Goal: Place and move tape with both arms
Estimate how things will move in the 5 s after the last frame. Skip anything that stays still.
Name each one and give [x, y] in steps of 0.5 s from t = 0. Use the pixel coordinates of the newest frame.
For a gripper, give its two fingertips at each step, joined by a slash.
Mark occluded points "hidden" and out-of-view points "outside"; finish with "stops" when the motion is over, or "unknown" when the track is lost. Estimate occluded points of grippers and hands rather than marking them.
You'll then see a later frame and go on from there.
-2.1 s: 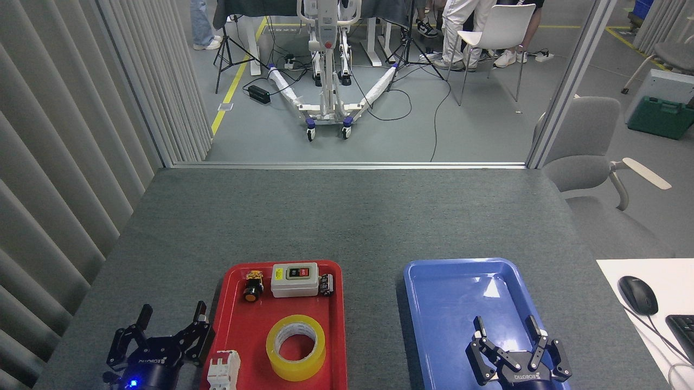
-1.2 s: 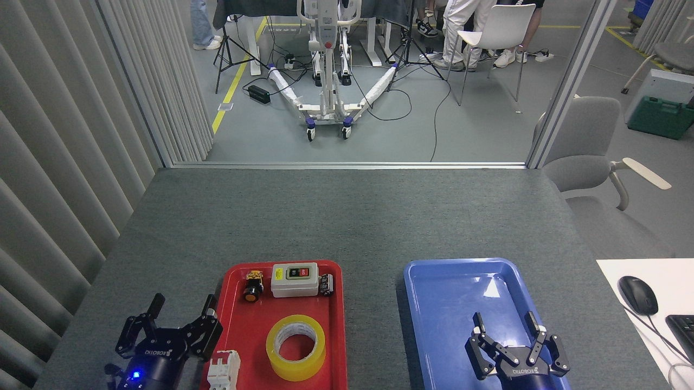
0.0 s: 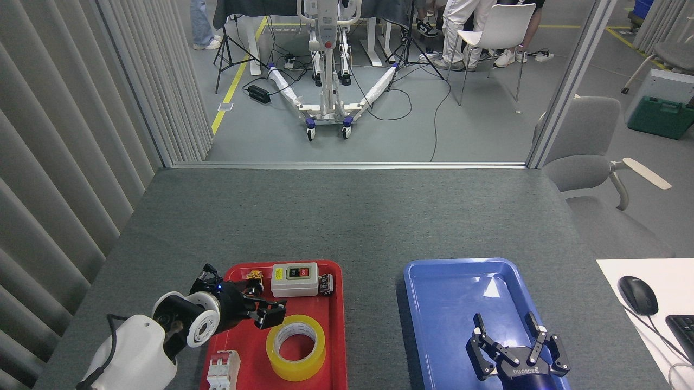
yellow tape roll: [296, 347] [296, 347] [296, 347] [294, 349] [315, 344] [369, 329] [415, 332] [430, 347] [436, 351] [441, 356] [445, 361]
robot's left gripper: [248, 286]/[284, 303] [252, 301]/[287, 320] [252, 311]/[283, 330] [272, 332]/[283, 338] [285, 341]/[285, 341] [386, 311]/[386, 311] [412, 318]/[412, 318] [428, 334]/[428, 334] [435, 338]/[435, 338] [439, 342]/[439, 342] [443, 350]/[443, 350]
robot's right gripper: [524, 313]/[477, 315] [524, 314]/[477, 316] [523, 314]/[476, 317] [523, 315]/[476, 317] [524, 314]/[477, 317] [525, 314]/[477, 317] [520, 330]/[485, 364] [511, 339]/[479, 380] [473, 365]/outside [464, 368]/outside [437, 387]/outside

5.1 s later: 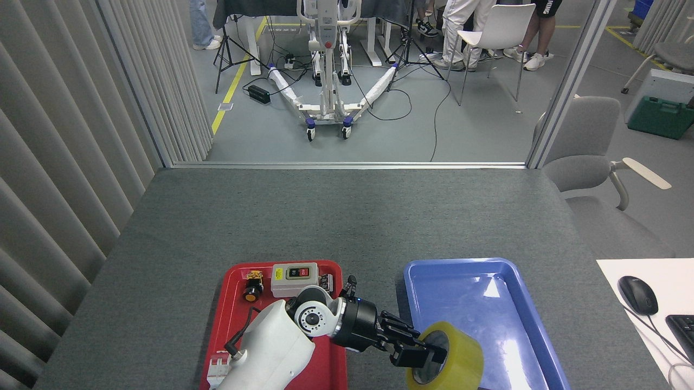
yellow tape roll: [446, 362] [452, 365] [459, 337] [477, 305] [489, 325] [483, 330] [472, 330] stops
robot's left gripper: [443, 350]/[443, 350] [423, 317]/[439, 341] [320, 261]/[337, 274] [158, 292]/[210, 296] [133, 296]/[185, 295] [139, 293]/[189, 289] [142, 294]/[191, 289] [143, 289]/[192, 286] [143, 284]/[193, 282] [148, 282]/[197, 281] [157, 276]/[204, 277]
robot's right gripper: [435, 389]/outside outside [437, 365]/[437, 365] [460, 321]/[460, 321] [477, 343]/[477, 343] [490, 342]/[468, 358] [489, 315]/[456, 335] [522, 282]/[478, 295] [529, 292]/[482, 293] [523, 299]/[480, 295] [523, 296]/[478, 298]

